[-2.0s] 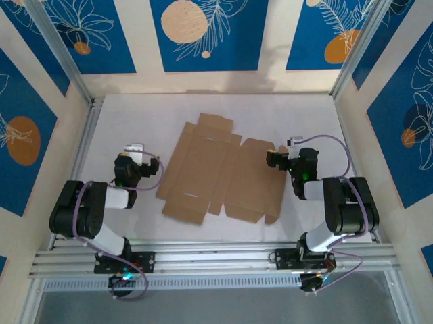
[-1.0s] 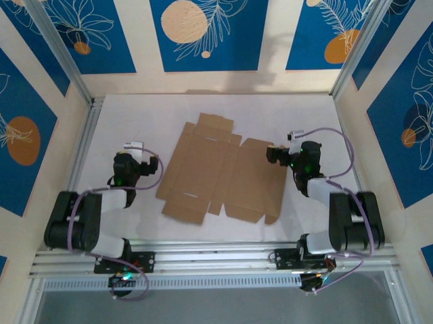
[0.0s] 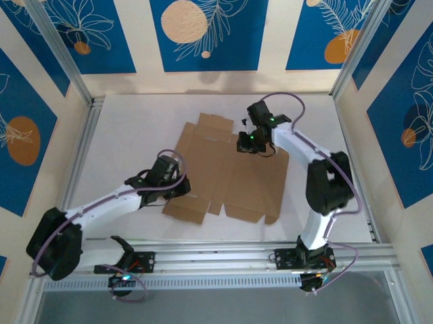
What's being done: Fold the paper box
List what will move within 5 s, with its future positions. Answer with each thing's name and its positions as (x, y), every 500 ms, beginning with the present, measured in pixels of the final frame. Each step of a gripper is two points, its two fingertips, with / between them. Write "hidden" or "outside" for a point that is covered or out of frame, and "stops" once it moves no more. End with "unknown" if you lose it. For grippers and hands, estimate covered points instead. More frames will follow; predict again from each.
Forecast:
brown cardboard box: (222, 172) (223, 171) (230, 170) (218, 172) (218, 172) (218, 172) (215, 172) (212, 172) (209, 148) (206, 150) (205, 150)
robot's left gripper: (188, 186)/(189, 185) (186, 188)/(187, 188) (188, 170)/(188, 170) (188, 145)/(188, 145) (190, 146)/(191, 146) (194, 171)/(195, 171) (188, 169)/(189, 169) (180, 158)/(183, 157) (177, 129)/(187, 112) (183, 123)/(188, 100) (182, 115)/(183, 100)
robot's right gripper: (239, 150)/(241, 150) (246, 157)/(247, 157) (253, 175)/(254, 175) (216, 168)/(226, 170) (245, 106)/(257, 109) (249, 113)/(263, 117) (245, 119)/(249, 121) (256, 122)/(256, 122) (259, 109)/(259, 109) (254, 110)/(255, 110) (252, 111)/(252, 111)

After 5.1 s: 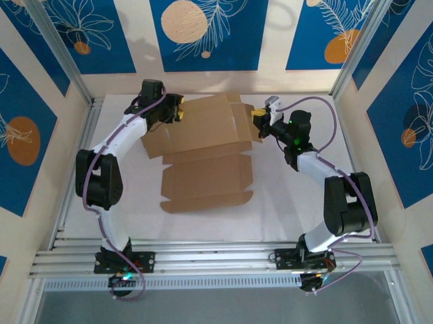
brown cardboard box: (204, 150) (187, 155) (188, 157) (195, 148) (199, 155) (200, 156) (199, 156) (198, 156) (194, 155) (191, 163) (189, 164)
robot's left gripper: (182, 112)/(183, 101) (182, 110)/(182, 110) (184, 116)/(184, 116) (193, 114)/(193, 114) (196, 127)/(196, 127) (197, 129)/(198, 126) (200, 129)/(200, 126) (200, 127)/(200, 127) (193, 123)/(193, 123) (190, 129)/(190, 129) (187, 130)/(187, 130)
robot's right gripper: (252, 112)/(253, 112) (250, 114)/(258, 108) (248, 108)/(259, 105) (219, 106)/(225, 106) (208, 133)/(220, 130) (212, 133)/(218, 132) (212, 133)/(217, 132) (212, 132)/(219, 131) (236, 116)/(245, 119) (230, 135)/(238, 140) (225, 133)/(235, 140)

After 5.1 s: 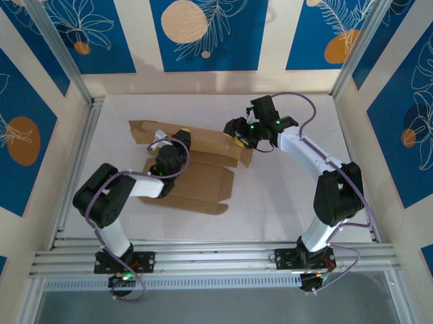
robot's left gripper: (187, 130)/(187, 130) (187, 129)/(187, 129) (183, 129)/(183, 129) (184, 130)/(184, 129) (185, 129)/(185, 129) (185, 129)/(185, 129) (183, 130)/(183, 130) (178, 125)/(178, 125) stops
robot's right gripper: (225, 133)/(235, 140) (231, 132)/(242, 138) (224, 131)/(237, 136) (223, 136)/(240, 140) (232, 147)/(245, 156) (233, 125)/(247, 138) (227, 123)/(241, 132) (226, 117)/(238, 124) (214, 130)/(228, 136) (205, 129)/(215, 138) (207, 128)/(209, 133)

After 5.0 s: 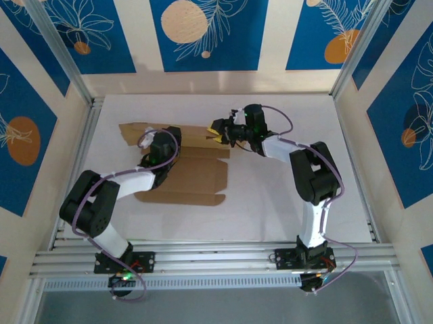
brown cardboard box: (181, 161) (181, 157) (181, 154) (181, 150) (181, 154) (182, 154) (182, 155) (180, 157) (178, 158) (176, 160) (173, 164)
robot's left gripper: (178, 128)/(178, 128) (176, 128)/(176, 128) (172, 121)/(172, 121) (172, 117)/(172, 117) (170, 120)/(170, 120) (169, 121)/(169, 121) (170, 125)/(170, 125) (170, 126)/(170, 125) (171, 129)/(171, 129) (170, 131)/(170, 130) (164, 130)/(164, 130)
robot's right gripper: (207, 128)/(209, 133) (206, 126)/(208, 133) (209, 112)/(219, 118) (237, 133)/(245, 136) (226, 146)/(237, 149) (224, 137)/(231, 139) (223, 140)/(231, 143) (217, 137)/(219, 138) (206, 143)/(211, 146) (204, 144)/(211, 147) (215, 146)/(224, 146)

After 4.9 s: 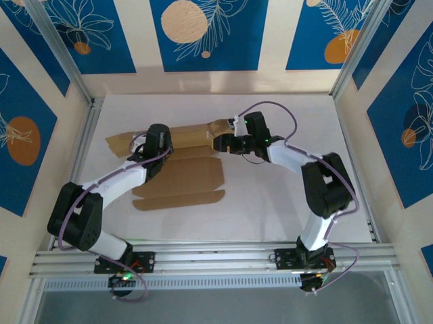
brown cardboard box: (173, 164) (173, 165) (173, 165) (172, 166) (170, 166) (169, 167) (170, 170) stops
robot's right gripper: (211, 145)/(220, 146) (232, 136)/(245, 131) (230, 130)/(237, 124) (220, 139)/(224, 137) (212, 141)/(217, 141) (204, 149)/(212, 148) (202, 158)/(212, 152) (216, 144)/(222, 138) (218, 170)/(226, 158) (204, 163)/(213, 150) (205, 154)/(210, 149)

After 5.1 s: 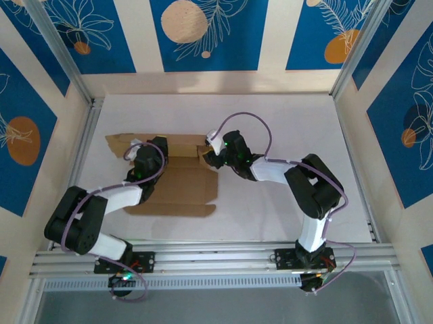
brown cardboard box: (168, 172) (169, 176) (171, 181) (175, 181) (202, 176) (211, 182) (214, 182) (218, 180) (226, 180) stops
robot's left gripper: (165, 138)/(165, 137) (165, 141)/(165, 140) (162, 147)/(162, 147) (165, 153)/(165, 149) (182, 116)/(190, 110) (189, 126)/(198, 121) (202, 140)/(206, 136) (203, 136)/(206, 131) (203, 143)/(208, 138) (189, 125)/(197, 121) (189, 135)/(199, 134)
robot's right gripper: (205, 153)/(210, 148) (204, 152)/(209, 148) (203, 147)/(206, 145) (204, 143)/(205, 142) (224, 138)/(226, 137) (218, 137)/(219, 136) (215, 140)/(216, 138) (215, 136)/(217, 134) (218, 144)/(230, 133) (221, 146)/(236, 132) (247, 117)/(271, 114)

